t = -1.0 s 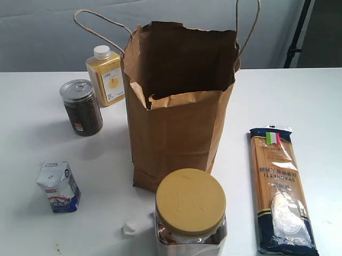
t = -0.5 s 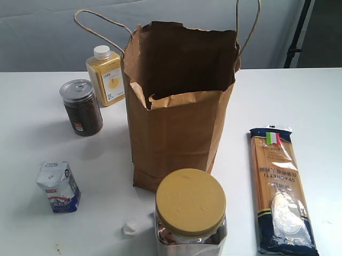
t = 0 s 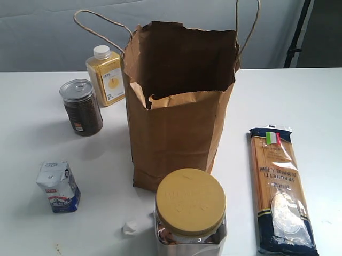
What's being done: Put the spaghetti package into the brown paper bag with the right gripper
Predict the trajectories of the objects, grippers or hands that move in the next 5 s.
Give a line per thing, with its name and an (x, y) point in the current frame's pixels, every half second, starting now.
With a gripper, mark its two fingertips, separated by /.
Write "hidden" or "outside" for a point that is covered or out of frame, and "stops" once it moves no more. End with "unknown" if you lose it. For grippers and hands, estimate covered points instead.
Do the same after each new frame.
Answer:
spaghetti package: (280, 190) (280, 190) (291, 186) (301, 183) (312, 179) (336, 166) (279, 79) (231, 27) (208, 33) (187, 56) hidden
brown paper bag: (180, 105) (180, 105) (180, 105) (180, 105) (180, 105) (180, 105) (180, 105) (184, 105) (195, 105) (200, 103) (159, 122)
black robot gripper: outside (254, 180)/(310, 185) (265, 175)/(310, 185) (276, 170)/(309, 185) (287, 164)/(309, 185) outside outside outside outside (172, 20)/(172, 4) (186, 22)/(172, 11)

